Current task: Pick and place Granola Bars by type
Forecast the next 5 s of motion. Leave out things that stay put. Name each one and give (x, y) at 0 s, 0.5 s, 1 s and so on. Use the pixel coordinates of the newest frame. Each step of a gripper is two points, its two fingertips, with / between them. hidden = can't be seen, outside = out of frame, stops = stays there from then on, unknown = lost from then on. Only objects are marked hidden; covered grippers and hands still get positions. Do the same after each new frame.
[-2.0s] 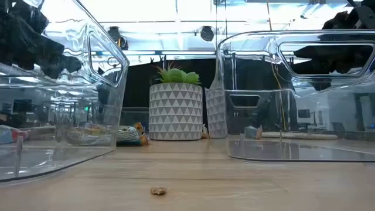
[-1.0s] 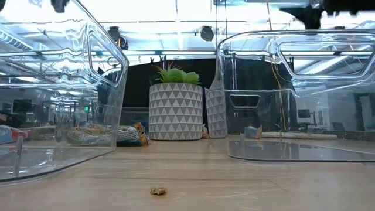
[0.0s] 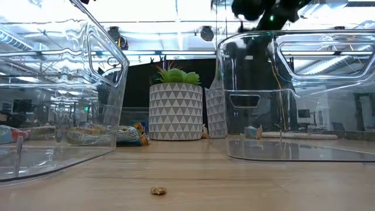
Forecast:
light blue and orange granola bar: (253, 132) (253, 132) (251, 126) (247, 109) (222, 33) (203, 4) (187, 4) (165, 13) (133, 68) (127, 101) (124, 114)
robot's left gripper: outside outside outside outside (172, 3)/outside (194, 14)/outside (197, 12)/(198, 0) (171, 10)/(171, 8) (143, 66)/(144, 66) (133, 105)/(134, 105) (134, 113)/(137, 114)
robot's right gripper: (238, 77)/(250, 78) (247, 119)/(260, 119) (256, 138)/(271, 137) (247, 110)/(248, 110) (218, 10)/(218, 11) (196, 8)/(196, 9) (190, 12)/(190, 13) outside outside/(234, 16) (303, 36)/(309, 57) outside

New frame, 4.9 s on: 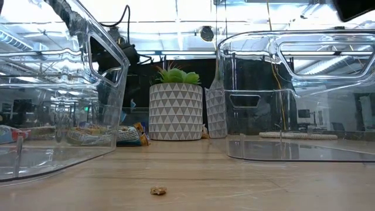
light blue and orange granola bar: (124, 113) (122, 121) (121, 127) hidden hidden hidden hidden hidden hidden hidden hidden
silver and orange granola bar: hidden hidden hidden hidden hidden (232, 3) (206, 1) (201, 2) (200, 5) (178, 35) (150, 68)
clear plastic bin: (305, 96) (305, 96) (305, 96) (303, 96) (293, 97) (287, 97) stops
robot's left gripper: (132, 114)/(133, 115) (132, 114)/(140, 113) (135, 110)/(144, 109) (135, 82)/(143, 77) (139, 29)/(140, 14) outside (200, 6)/outside (203, 3)/outside outside (205, 4)/(206, 3) (135, 85)/(136, 85)
robot's right gripper: outside outside outside outside (370, 33)/(370, 33) outside outside outside outside outside outside

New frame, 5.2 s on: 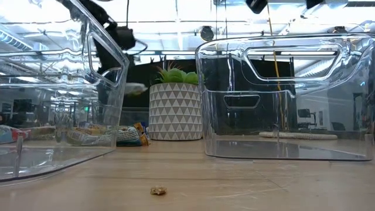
silver and orange granola bar: (131, 89) (122, 116) (121, 125) (121, 125) (121, 126) (121, 126) (121, 126) (121, 126) (121, 126) hidden hidden
teal and orange granola bar: (119, 135) (119, 135) (119, 135) (119, 135) (119, 135) (119, 135) (121, 126) (130, 86) (130, 80) (125, 112) (125, 122)
robot's left gripper: (123, 98)/(123, 98) (113, 127)/(115, 126) (122, 84)/(126, 79) (101, 89)/(93, 80) (86, 122)/(78, 116) (93, 137)/(85, 132) (82, 143)/(81, 142) (117, 73)/(117, 72) (122, 83)/(122, 83) (120, 119)/(121, 119) (119, 110)/(123, 107)
robot's right gripper: outside outside outside outside outside outside outside outside outside (222, 29)/(228, 39) (209, 89)/(218, 96)

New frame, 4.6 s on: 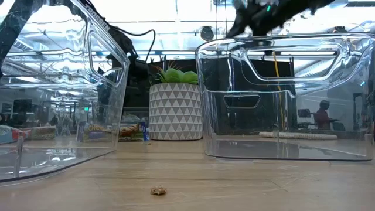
blue granola bar with orange end: hidden hidden hidden hidden hidden (202, 132) (202, 131) (202, 94) (202, 47) (203, 1) (193, 1)
robot's left gripper: (120, 120)/(120, 120) (119, 104)/(123, 101) (122, 72)/(126, 68) (125, 66)/(129, 60) (129, 65)/(133, 58) (129, 65)/(133, 59) (131, 65)/(135, 58) (133, 64)/(137, 58) (143, 59)/(148, 52) (178, 11)/outside (186, 3)/outside
robot's right gripper: (224, 45)/(232, 54) (209, 98)/(217, 105) (205, 123)/(214, 129) (204, 131)/(213, 135) (199, 133)/(207, 138) (198, 134)/(206, 139) (203, 135)/(211, 140) (212, 140)/(212, 140) (219, 83)/(219, 83) (207, 6)/(207, 6) (195, 6)/(195, 6)

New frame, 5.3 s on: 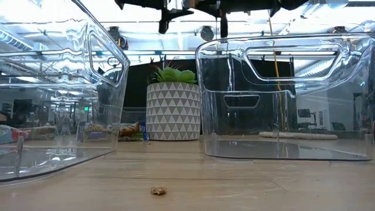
blue granola bar with orange end: (189, 2) hidden (166, 30) (133, 95) (130, 114) (129, 122) stops
dark blue and silver granola bar: (40, 133) (40, 133) (40, 133) (40, 133) (40, 133) (40, 133) (40, 133) (40, 133) (44, 126) (103, 71) (169, 1)
robot's left gripper: (194, 10)/outside outside (171, 37)/(171, 37) (144, 101)/(144, 101) (130, 120)/(133, 120) (89, 81)/(98, 80) (39, 88)/(47, 91) (26, 123)/(33, 126) (20, 138)/(23, 139) (109, 83)/(109, 83) outside
robot's right gripper: (192, 8)/(192, 8) outside/(192, 2) outside outside outside outside outside outside outside outside outside

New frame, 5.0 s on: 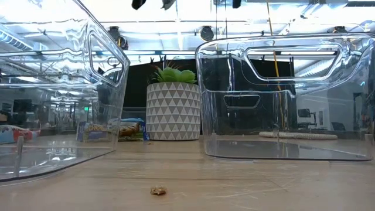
dark blue and silver granola bar: (169, 1) (185, 0) (193, 0) hidden (254, 40) (259, 97) (246, 121) (239, 135) stops
blue chocolate granola bar: (122, 132) (122, 132) (122, 132) (122, 132) (122, 132) (121, 132) (119, 131) (127, 91) (154, 12) (191, 5) (201, 2)
robot's left gripper: outside outside outside (144, 29)/(148, 13) (98, 94)/(99, 86) (98, 121)/(99, 117) (97, 144)/(99, 142) (109, 110)/(110, 109) (150, 9)/(150, 8) (196, 3)/(196, 3) outside
robot's right gripper: outside outside outside outside (234, 36)/(234, 37) (244, 72)/(244, 80) (234, 24)/(231, 47) outside/(226, 16) outside outside outside/(208, 8)

